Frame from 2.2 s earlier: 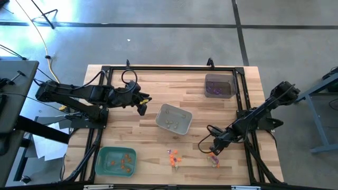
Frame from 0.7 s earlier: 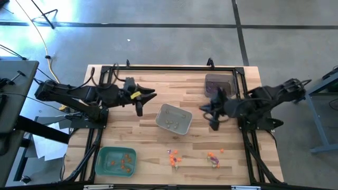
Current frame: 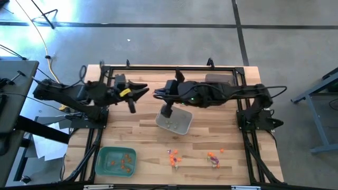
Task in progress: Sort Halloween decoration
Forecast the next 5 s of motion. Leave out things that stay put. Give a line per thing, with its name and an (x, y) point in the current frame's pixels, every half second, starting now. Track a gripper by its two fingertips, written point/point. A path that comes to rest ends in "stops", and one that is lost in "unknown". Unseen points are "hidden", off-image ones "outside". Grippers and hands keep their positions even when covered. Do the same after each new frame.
small orange pumpkin: hidden hidden (149, 92) (149, 92) (149, 93) (149, 94) (149, 94) (146, 113) (131, 152) hidden hidden
robot's left gripper: (149, 85)/(151, 88) (140, 94)/(141, 97) (143, 93)/(144, 100) (148, 88)/(150, 96) (150, 93)/(150, 94) (150, 94)/(150, 94) (150, 94)/(150, 94) (147, 107)/(147, 107) (132, 151)/(132, 151) (116, 164)/(116, 164) (116, 159)/(116, 159)
robot's right gripper: (156, 92)/(156, 92) (153, 87)/(153, 87) (152, 91)/(152, 91) (151, 92)/(151, 92) (152, 93)/(152, 93) (152, 94)/(153, 93) (154, 95)/(157, 89) (161, 98)/(164, 92) (167, 101)/(170, 95) stops

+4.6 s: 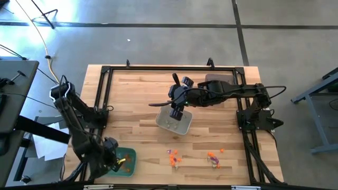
robot's left gripper: (115, 161)/(115, 161) (117, 159)/(117, 159) (118, 159)/(120, 160) (135, 150)/(138, 152) (151, 137)/(153, 139) (159, 130)/(160, 132) (156, 126)/(157, 129) (156, 126)/(157, 129) (156, 126)/(157, 129) (153, 125)/(154, 128) (151, 121)/(151, 124)
robot's right gripper: (169, 102)/(171, 95) (169, 102)/(172, 95) (181, 104)/(183, 98) (192, 115)/(193, 110) (203, 121)/(204, 116) (217, 135)/(219, 132) (221, 150)/(224, 147) (220, 151)/(223, 148) (222, 151)/(222, 150) (225, 149)/(225, 149) (209, 125)/(209, 125)

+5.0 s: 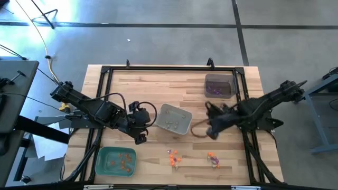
robot's left gripper: (151, 121)/(151, 124) (158, 110)/(158, 112) (161, 98)/(161, 99) (171, 93)/(171, 95) (171, 94)/(172, 101) (171, 93)/(173, 101) (172, 91)/(175, 99) (173, 94)/(174, 96) (174, 95)/(174, 95) (174, 95)/(174, 95) (154, 108)/(154, 108)
robot's right gripper: (209, 125)/(209, 125) (180, 101)/(180, 101) (177, 100)/(177, 100) (178, 98)/(178, 98) (178, 97)/(178, 97) (176, 95)/(176, 95) (175, 95)/(175, 95) (175, 95)/(175, 95) (175, 95)/(175, 95) (175, 97)/(176, 91) (190, 95)/(193, 89)

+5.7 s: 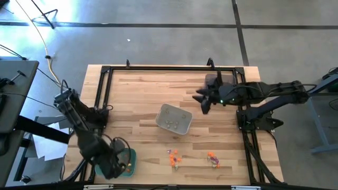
small orange pumpkin: (212, 155) (212, 155) (212, 155) (212, 155) (212, 155) hidden hidden hidden hidden (205, 147) (206, 146)
robot's left gripper: (113, 161)/(113, 161) (116, 163)/(116, 163) (118, 162)/(118, 162) (122, 162)/(123, 164) (135, 155)/(137, 159) (154, 143)/(156, 146) (159, 143)/(161, 146) stops
robot's right gripper: (194, 98)/(197, 93) (193, 61)/(193, 62) (188, 86)/(190, 85) (196, 105)/(199, 101) (214, 135)/(217, 131) (214, 153)/(217, 150) (213, 156)/(217, 153) (213, 156)/(214, 155) (213, 155)/(213, 155) (209, 152)/(209, 152) (210, 144)/(210, 144)

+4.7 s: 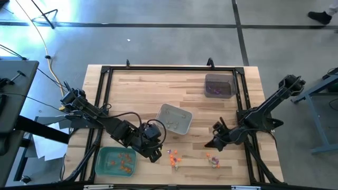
small orange pumpkin: (205, 147) (206, 146) (204, 147) hidden hidden hidden hidden (198, 117) (199, 107) (198, 101) (196, 102)
robot's left gripper: (160, 141)/(162, 145) (160, 142)/(162, 145) (160, 142)/(162, 145) (160, 141)/(162, 145) (160, 142)/(162, 145) (160, 142)/(162, 145) (161, 140)/(163, 144) (182, 115)/(185, 118) (188, 102)/(191, 105) (192, 99)/(194, 103) (193, 101)/(195, 105)
robot's right gripper: (205, 147)/(205, 147) (209, 145)/(210, 144) (206, 146)/(209, 144) (204, 146)/(207, 144) (205, 144)/(206, 144) (206, 145)/(206, 144) (203, 138)/(203, 138) (198, 117)/(198, 117) (198, 107)/(198, 107) (199, 100)/(199, 100) (194, 102)/(194, 102)

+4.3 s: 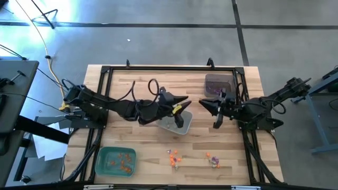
small orange pumpkin: (199, 101) (197, 102) (195, 103) (194, 103) (194, 103) (194, 103) (188, 106) (172, 111) (149, 141) (128, 159) hidden
robot's left gripper: (188, 97)/(191, 101) (193, 101)/(195, 105) (194, 103)/(195, 106) (195, 104)/(195, 104) (195, 105)/(195, 105) (195, 105)/(195, 105) (195, 105)/(195, 105) (180, 102)/(180, 102) (150, 139)/(150, 139) (130, 162)/(130, 162) (110, 156)/(110, 156)
robot's right gripper: (200, 101)/(200, 101) (194, 101)/(194, 101) (194, 103)/(194, 103) (193, 103)/(194, 103) (193, 105)/(193, 103) (193, 107)/(194, 101) (197, 103)/(198, 97) (207, 99)/(208, 93) (207, 102)/(210, 97) stops

